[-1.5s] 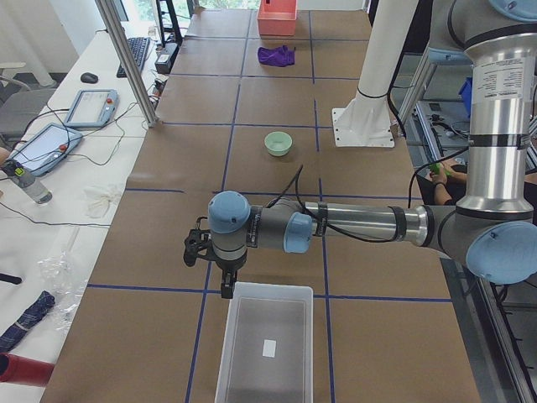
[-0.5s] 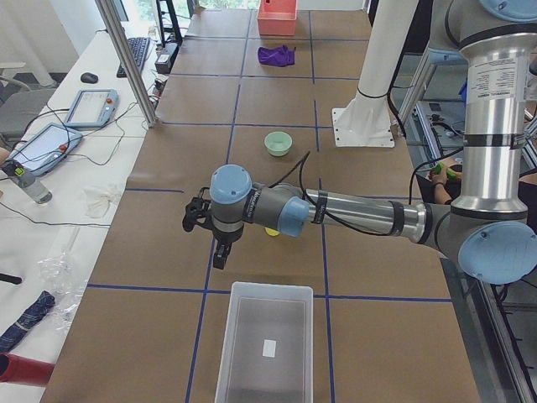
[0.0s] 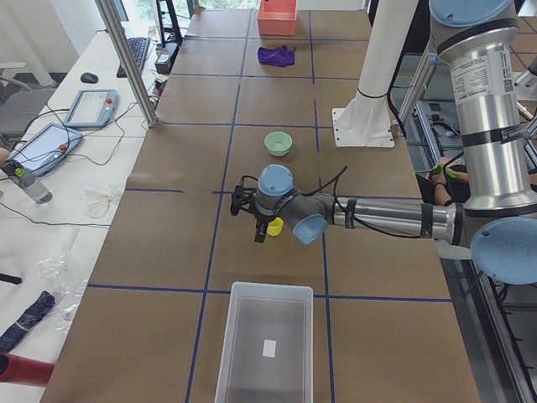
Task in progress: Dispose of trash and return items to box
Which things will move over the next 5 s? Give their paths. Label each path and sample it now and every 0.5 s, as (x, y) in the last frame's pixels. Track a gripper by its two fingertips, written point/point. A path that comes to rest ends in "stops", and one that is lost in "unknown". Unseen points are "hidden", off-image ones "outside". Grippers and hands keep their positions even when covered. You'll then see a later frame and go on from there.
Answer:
yellow cup: (274, 227) (274, 227) (274, 227) (274, 227) (275, 223) (277, 216) (269, 217) (257, 219) (247, 222) (244, 229) (242, 236)
robot's left gripper: (258, 237)/(263, 213) (264, 240)/(268, 217) (267, 240)/(272, 218) (267, 242)/(272, 221) (270, 236)/(272, 226) (274, 223)/(274, 223) (269, 222)/(269, 222) (249, 223)/(249, 222) (238, 230)/(238, 229) (234, 239)/(235, 238) (233, 242)/(234, 241)
robot's right gripper: (268, 3)/outside (268, 3)/outside (268, 3)/outside (268, 3)/outside (267, 2)/outside (265, 2)/outside (267, 10)/(267, 5) (268, 33)/(267, 27) (272, 52)/(269, 45) (273, 60)/(269, 53) (274, 61)/(269, 54)

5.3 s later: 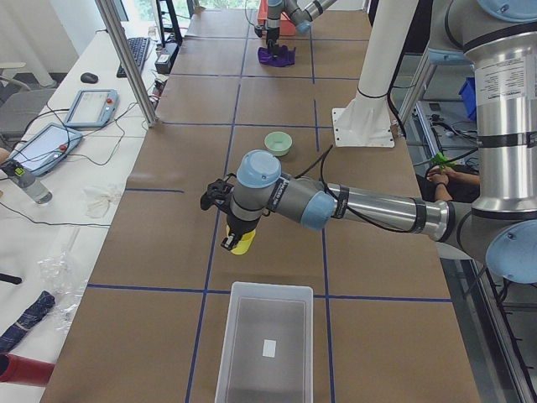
yellow cup: (241, 240) (239, 253) (242, 269) (255, 292) (268, 315) hidden hidden (280, 317) stops
purple cloth: (276, 56) (276, 56) (274, 51) (269, 36) (264, 21) (263, 9) (265, 2) (267, 1) (269, 0) stops
robot's left gripper: (233, 247)/(234, 246) (230, 264)/(231, 264) (230, 273)/(231, 272) (244, 298)/(244, 297) (267, 324)/(267, 323) (273, 328)/(273, 327) (276, 320)/(276, 319) (256, 318)/(267, 297) (219, 280)/(235, 254) (213, 226)/(223, 201) (229, 195)/(235, 172)
robot's right gripper: (275, 62)/(270, 56) (276, 64)/(272, 59) (273, 59)/(272, 58) (272, 43)/(272, 42) (265, 22)/(264, 21) outside outside outside outside outside outside

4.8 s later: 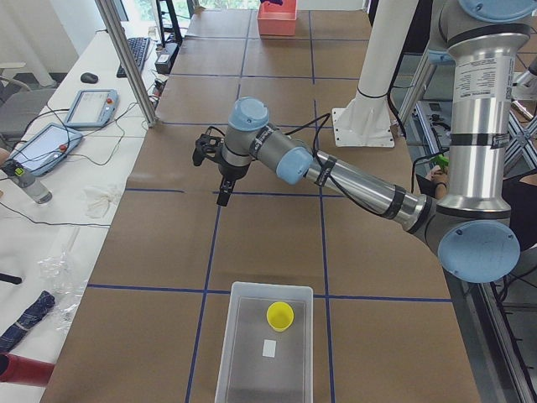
pale green bowl: hidden hidden hidden (278, 144) (278, 144) (278, 144) (278, 144) (278, 142) (280, 139) (270, 136) (251, 141)
purple cloth: (273, 0) (274, 5) (274, 11) (275, 16) stops
robot's left gripper: (222, 204)/(230, 180) (237, 186)/(243, 163) (253, 164)/(255, 142) (266, 154)/(265, 134) (273, 158)/(271, 140) (280, 156)/(277, 140) (284, 160)/(281, 145) (284, 162)/(282, 150) (284, 153)/(284, 153) (269, 142)/(269, 142) (252, 149)/(252, 148)
robot's right gripper: outside outside (276, 0)/outside (271, 1)/outside (267, 5)/outside stops

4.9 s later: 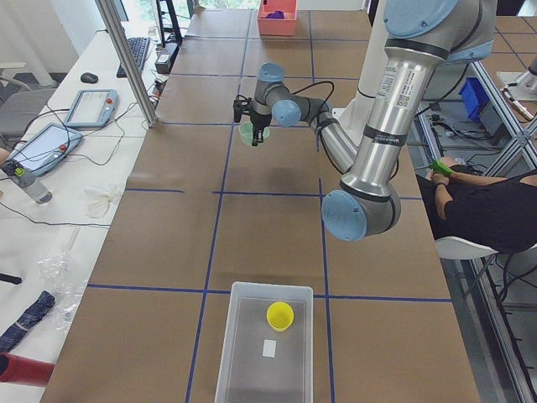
pale green bowl: (253, 133) (237, 180) (220, 226) (216, 275) (245, 330) (258, 360) (261, 366) stops
robot's left gripper: (254, 146)/(254, 146) (235, 168)/(235, 168) (206, 215)/(207, 214) (203, 296)/(204, 295) (242, 354)/(243, 353) (255, 370)/(256, 368) (243, 379)/(253, 356) (224, 345)/(237, 314) (230, 301)/(238, 270) (233, 294)/(239, 263) (233, 295)/(240, 264)

